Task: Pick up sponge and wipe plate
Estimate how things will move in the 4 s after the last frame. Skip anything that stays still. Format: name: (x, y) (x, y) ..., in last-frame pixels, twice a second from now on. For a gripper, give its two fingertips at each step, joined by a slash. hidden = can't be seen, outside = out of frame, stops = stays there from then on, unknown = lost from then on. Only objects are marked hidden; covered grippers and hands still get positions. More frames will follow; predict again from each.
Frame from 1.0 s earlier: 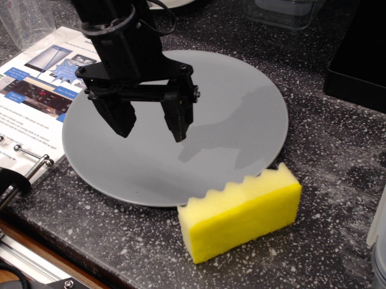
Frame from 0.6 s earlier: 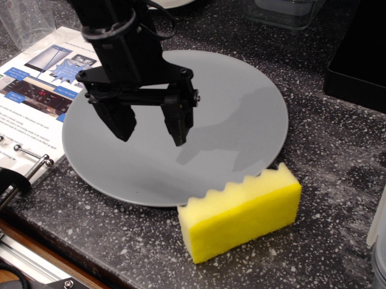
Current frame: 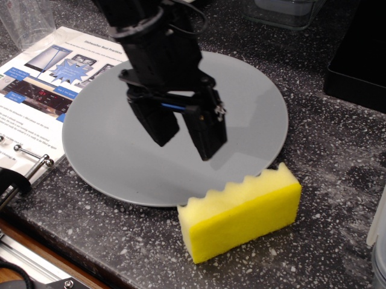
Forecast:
yellow sponge: (240, 212) (240, 212) (240, 213) (233, 196) (228, 145) (221, 157) (213, 143) (182, 117) (139, 92)
gray plate: (175, 128) (175, 128) (175, 128) (175, 128) (175, 128) (174, 128) (170, 122) (166, 115) (165, 114)
black robot gripper: (162, 145)/(205, 160) (188, 173)/(232, 203) (199, 193)/(246, 228) (206, 185)/(241, 208) (207, 134)/(232, 147) (204, 149)/(225, 159) (195, 135)/(214, 142) (163, 108)/(180, 114) (123, 83)/(139, 87)

